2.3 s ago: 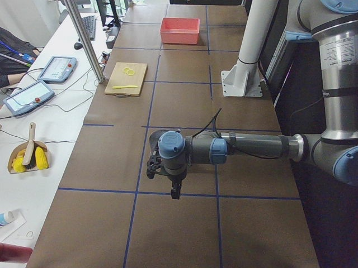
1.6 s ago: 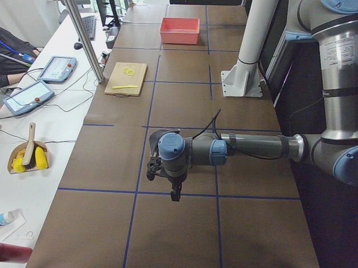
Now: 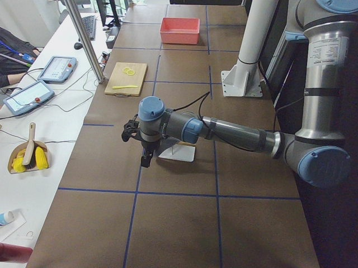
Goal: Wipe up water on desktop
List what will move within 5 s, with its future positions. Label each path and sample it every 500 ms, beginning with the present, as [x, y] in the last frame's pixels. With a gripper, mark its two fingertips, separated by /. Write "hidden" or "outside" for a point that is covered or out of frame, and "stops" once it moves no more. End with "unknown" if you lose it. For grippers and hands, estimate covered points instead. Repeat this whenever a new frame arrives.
grey and pink cloth: [162, 142] [162, 142] [162, 142] [162, 142] [161, 141] [161, 141] [160, 127] [158, 112] [160, 97] [167, 81] [175, 65]
robot's left gripper: [154, 152]/[159, 136] [159, 143]/[163, 128] [160, 142]/[163, 129] [159, 143]/[161, 131] [160, 141]/[161, 136] [160, 138]/[160, 137] [157, 135]/[158, 134] [154, 112]/[153, 111] [159, 81]/[158, 80] [169, 64]/[168, 63] [175, 58]/[174, 58]
robot's right gripper: [185, 3]/outside [185, 3]/outside [185, 3]/outside [185, 3]/outside [185, 2]/outside [185, 2]/outside [184, 2]/outside [183, 2]/outside [180, 7]/[174, 4] [175, 15]/[166, 11] [172, 22]/[162, 19]

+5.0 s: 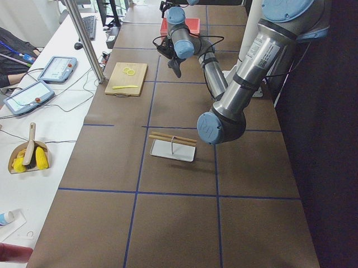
grey and pink cloth: [175, 65] [175, 63] [175, 61] [175, 59] [176, 59] [177, 59] [179, 60] [180, 63] [178, 61] [176, 55] [174, 52]
robot's left gripper: [175, 58]/[174, 58] [176, 55]/[176, 55] [174, 55]/[173, 54] [174, 53]/[173, 52] [178, 51]/[177, 50] [179, 51]/[179, 50] [180, 51]/[179, 50] [183, 56]/[174, 47] [179, 67]/[171, 55] [174, 94]/[174, 81] [168, 135]/[173, 121]
robot's right gripper: [172, 21]/[162, 19] [177, 41]/[166, 38] [185, 51]/[173, 48] [186, 54]/[175, 50] [186, 54]/[175, 50] [186, 55]/[177, 52] [182, 55]/[182, 55] [181, 54]/[180, 54] [176, 50]/[176, 49] [175, 46]/[175, 46] [176, 43]/[176, 43]

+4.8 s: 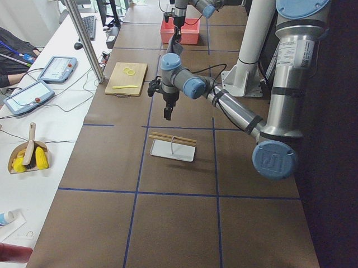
grey and pink cloth: [174, 52] [174, 52] [174, 53] [175, 57] [176, 62] [177, 69] [179, 76] [180, 75] [180, 70] [181, 65] [179, 65]
robot's left gripper: [169, 120]/[173, 107] [168, 170]/[174, 154] [177, 199]/[179, 179] [178, 196]/[178, 176] [179, 195]/[178, 175] [178, 195]/[178, 175] [178, 195]/[178, 174] [177, 193]/[177, 172] [177, 194]/[177, 173] [177, 194]/[177, 173] [178, 198]/[178, 177]
robot's right gripper: [175, 43]/[175, 43] [177, 42]/[177, 42] [178, 42]/[178, 42] [180, 45]/[180, 45] [183, 58]/[183, 58] [183, 75]/[183, 75] [185, 78]/[185, 78] [187, 62]/[187, 62] [189, 46]/[189, 46] [184, 59]/[184, 58] [183, 74]/[183, 74]

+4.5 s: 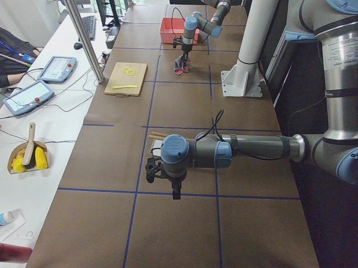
grey and pink cloth: [181, 65] [179, 65] [176, 65] [174, 55] [170, 31] [173, 20] [178, 14] [178, 21] [178, 28] stops
robot's right gripper: [184, 61]/[184, 61] [183, 74]/[183, 74] [181, 70]/[181, 70] [174, 46]/[174, 46] [170, 21]/[170, 21] [175, 6]/[175, 6] [180, 3]/[180, 3] [181, 4]/[181, 3] [181, 6]/[180, 2] [187, 5]/outside [189, 4]/outside

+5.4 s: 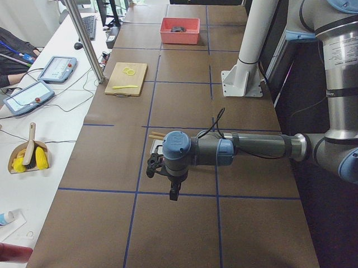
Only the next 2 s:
robot's left gripper: [176, 197]/[181, 176] [182, 201]/[185, 180] stops

